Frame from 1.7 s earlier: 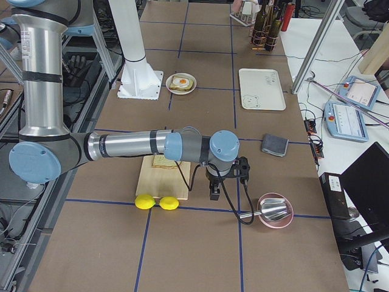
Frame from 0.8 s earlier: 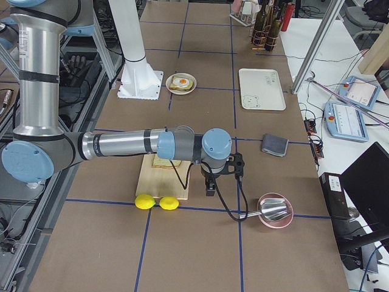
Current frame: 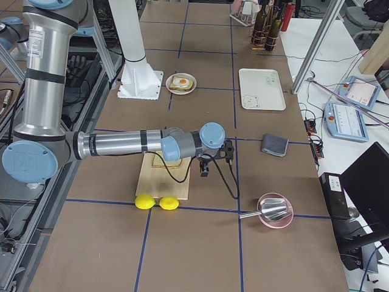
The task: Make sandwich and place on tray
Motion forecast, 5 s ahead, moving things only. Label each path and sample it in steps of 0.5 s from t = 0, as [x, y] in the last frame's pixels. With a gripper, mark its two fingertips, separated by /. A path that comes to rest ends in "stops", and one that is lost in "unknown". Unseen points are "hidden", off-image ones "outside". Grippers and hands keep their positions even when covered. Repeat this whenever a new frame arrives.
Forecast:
plain bread slice: [167, 161] [167, 161] [167, 161] [167, 161] [167, 161] [167, 160] [171, 152] [179, 133] [184, 112] [187, 89] [185, 80]
robot's right gripper: [202, 152]/[203, 171] [189, 147]/[188, 164] [178, 150]/[175, 166] [173, 155]/[169, 170] [171, 160]/[168, 170] [169, 163]/[169, 165] [168, 158]/[168, 160] [173, 141]/[173, 142] [188, 108]/[188, 109] [187, 89]/[187, 90] [184, 84]/[183, 85]

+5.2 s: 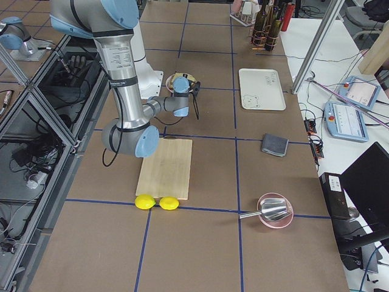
robot's left gripper: outside outside [220, 1]/[217, 2] [214, 16]/[211, 16] [206, 35]/[206, 36] [194, 56]/[195, 59] [190, 68]/[191, 70] [188, 71]/[188, 73] [185, 72]/[185, 74] [181, 74]/[181, 76] [180, 75]/[180, 75]
robot's right gripper: [183, 85]/[182, 85] [182, 85]/[182, 85] [182, 84]/[182, 85] [182, 82]/[181, 86] [186, 77]/[183, 91] [202, 94]/[196, 109] [206, 99]/[199, 114] stops

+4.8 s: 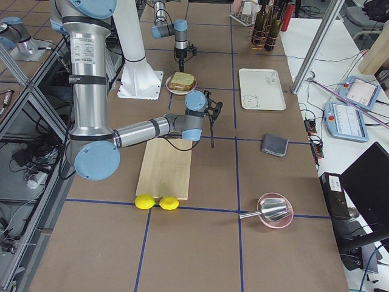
plain bread slice: [183, 79] [186, 78] [189, 77] [207, 78] [236, 80] [256, 78] [262, 79] [266, 81] stops
round white plate: [181, 84] [184, 83] [187, 82] [204, 83] [233, 86] [255, 83] [261, 85] [264, 86] stops
bread slice with fried egg: [181, 83] [184, 82] [187, 81] [205, 83] [234, 86] [254, 83] [261, 85] [263, 86] stops
robot's left gripper: [181, 74]/[181, 76] [180, 75]/[180, 75] [180, 74]/[180, 74] [196, 75]/[196, 75] [222, 81]/[222, 81] [239, 79]/[239, 79] [248, 80]/[248, 80] [248, 80]/[251, 80] [241, 71]/[244, 71] [228, 51]/[229, 53] [229, 26]/[228, 28]
robot's right gripper: [207, 99]/[200, 114] [206, 99]/[200, 114] [206, 102]/[200, 117] [205, 110]/[198, 126] [198, 118]/[192, 135] [194, 121]/[188, 138] [194, 121]/[188, 138] [194, 122]/[188, 139] [195, 125]/[188, 141] [198, 135]/[192, 152] [203, 151]/[199, 169]

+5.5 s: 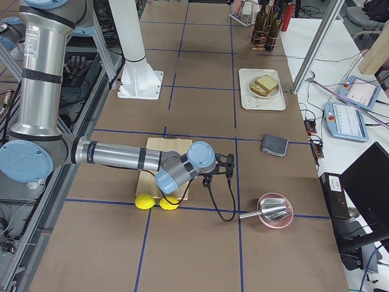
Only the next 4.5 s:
robot's left gripper: [230, 4]/[229, 6] outside outside outside outside outside stops
robot's right gripper: [211, 160]/[208, 179] [219, 164]/[218, 184] [225, 167]/[226, 187] [213, 169]/[216, 191] [204, 173]/[206, 196] [202, 175]/[204, 197] stops

